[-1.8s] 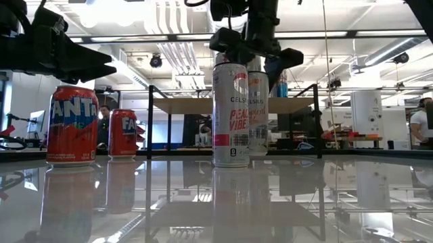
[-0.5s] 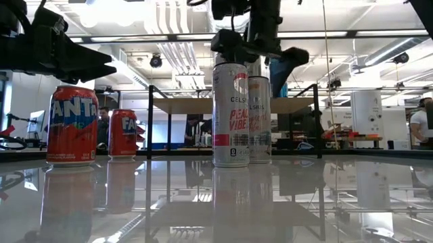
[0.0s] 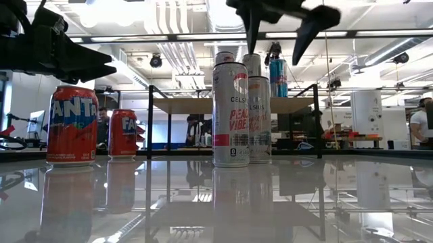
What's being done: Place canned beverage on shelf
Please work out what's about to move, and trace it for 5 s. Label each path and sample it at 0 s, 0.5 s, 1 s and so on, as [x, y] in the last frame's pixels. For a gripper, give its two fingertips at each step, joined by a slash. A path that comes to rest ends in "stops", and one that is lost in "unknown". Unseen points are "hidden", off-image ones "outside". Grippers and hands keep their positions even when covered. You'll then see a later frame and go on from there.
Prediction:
robot's right gripper: [248, 55]/[289, 67] [282, 30]/[338, 44] [324, 0]/[363, 33] [324, 28]/[330, 68] [378, 49]/[346, 88] [390, 45]/[353, 86] [386, 44]/[351, 81] stops

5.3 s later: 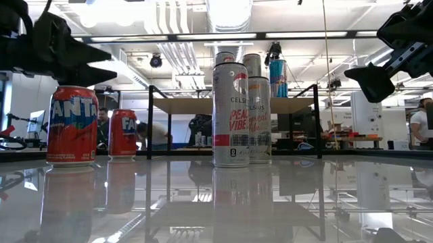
robot's left gripper: [116, 75]/[111, 58] [116, 76]/[111, 42] [113, 79]/[104, 37] [125, 66]/[133, 27] [121, 69]/[148, 48] [88, 70]/[129, 55] [21, 52]/[80, 37] outside outside outside outside

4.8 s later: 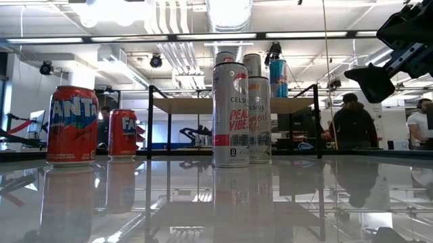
blue and silver Red Bull can: hidden hidden hidden hidden hidden [142, 75] [152, 79] [169, 86] [169, 88] [166, 86] [166, 78]
robot's left gripper: outside outside outside outside [5, 16]/[52, 3] [116, 47]/[151, 38] [147, 65]/[178, 59] [160, 71]/[188, 66] [154, 73]/[183, 69] [156, 72]/[183, 68] [155, 65]/[179, 59]

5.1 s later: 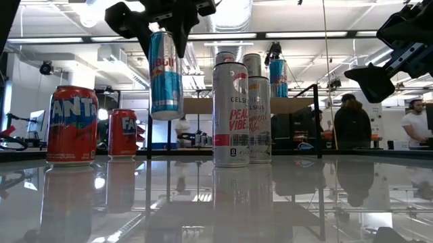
blue and silver Red Bull can: [166, 76] [162, 74] [173, 69] [185, 63] [187, 58] [184, 63] [181, 67] [180, 70] stops
robot's left gripper: [156, 64]/[179, 58] [155, 65]/[172, 58] [176, 49]/[190, 41] [178, 54]/[192, 48] [178, 52]/[191, 47] [175, 57]/[189, 52] [172, 64]/[186, 60] [171, 65]/[186, 60] [174, 65]/[189, 60] [171, 65]/[186, 60] [172, 72]/[189, 68]

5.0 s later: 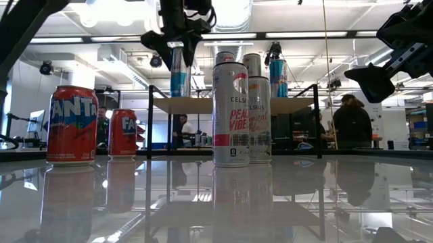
blue and silver Red Bull can: [180, 73] [180, 73] [181, 72] [181, 72] [181, 72] [181, 72] [200, 70] [219, 68] [237, 66] [255, 65] [266, 66]
robot's left gripper: [172, 72]/[189, 68] [171, 72]/[190, 69] [173, 64]/[193, 63] [170, 71]/[192, 73] [171, 71]/[193, 71] [175, 67]/[192, 68] [186, 59]/[202, 60] [213, 56]/[229, 55] [230, 57]/[246, 55] [246, 60]/[262, 57] [257, 56]/[273, 53]

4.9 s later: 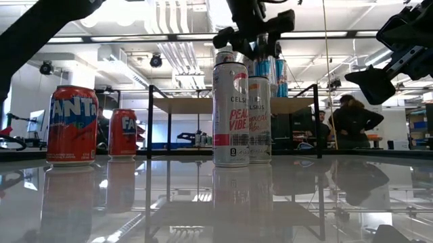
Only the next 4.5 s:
blue and silver Red Bull can: [265, 65] [272, 66] [275, 68] [278, 69] [280, 70] [282, 71] stops
robot's left gripper: [256, 57]/[272, 53] [264, 59]/[280, 55] [268, 60]/[283, 56] [274, 60]/[289, 55] [275, 65]/[291, 61] [274, 66]/[292, 61] [272, 70]/[295, 64] [273, 74]/[297, 67] [278, 74]/[295, 69] [273, 76]/[297, 68]

